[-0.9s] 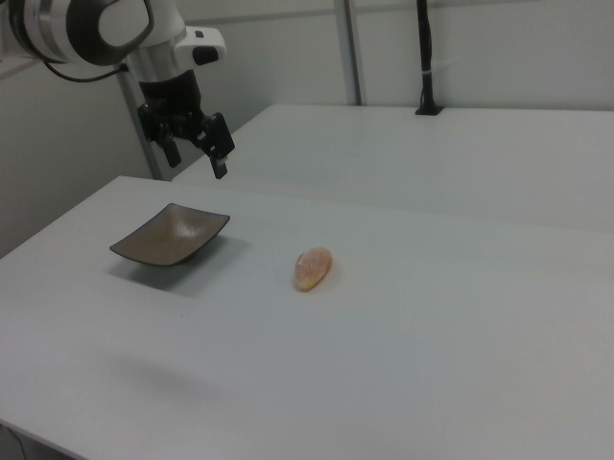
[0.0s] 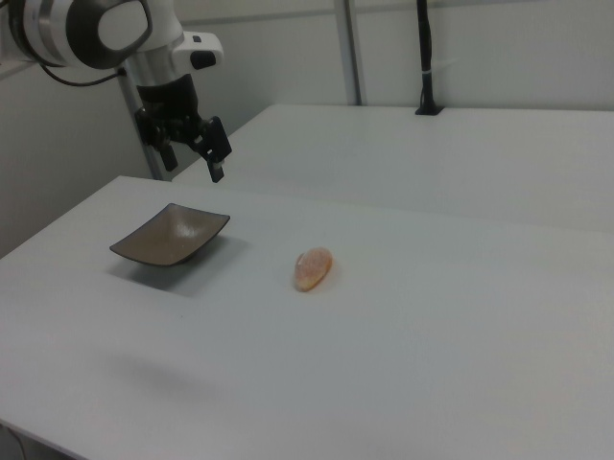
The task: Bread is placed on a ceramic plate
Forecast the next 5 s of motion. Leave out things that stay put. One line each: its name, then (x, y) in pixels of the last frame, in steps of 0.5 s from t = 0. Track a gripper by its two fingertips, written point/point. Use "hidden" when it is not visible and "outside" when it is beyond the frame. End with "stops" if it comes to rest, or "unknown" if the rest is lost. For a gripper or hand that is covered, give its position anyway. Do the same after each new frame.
gripper: (217, 179)/(175, 169) (226, 180)/(177, 177) (236, 191)/(187, 188) (281, 189)/(235, 186) (308, 205)/(266, 202) (324, 232)/(284, 229) (323, 252)/(284, 249) (330, 259)/(294, 255) (333, 270)/(298, 267) (327, 272)/(307, 270) (322, 268)/(315, 267)

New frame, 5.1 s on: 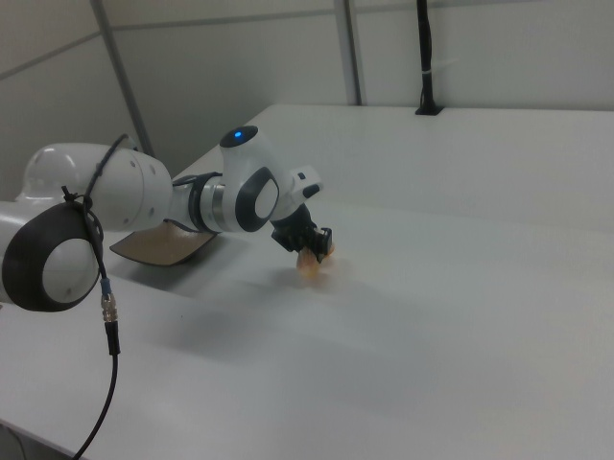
bread roll: (315, 260) (270, 241) (226, 222) (194, 214) (183, 221) (173, 229) (178, 237) stops
gripper: (322, 261)/(315, 261) (299, 225)/(292, 224) (238, 213)/(230, 212) (187, 218)/(180, 217) (166, 229)/(160, 228) (181, 233)/(175, 232) (189, 243)/(176, 241) (195, 241)/(166, 236) (190, 217)/(157, 211) (182, 172)/(148, 166) (173, 165)/(141, 150)

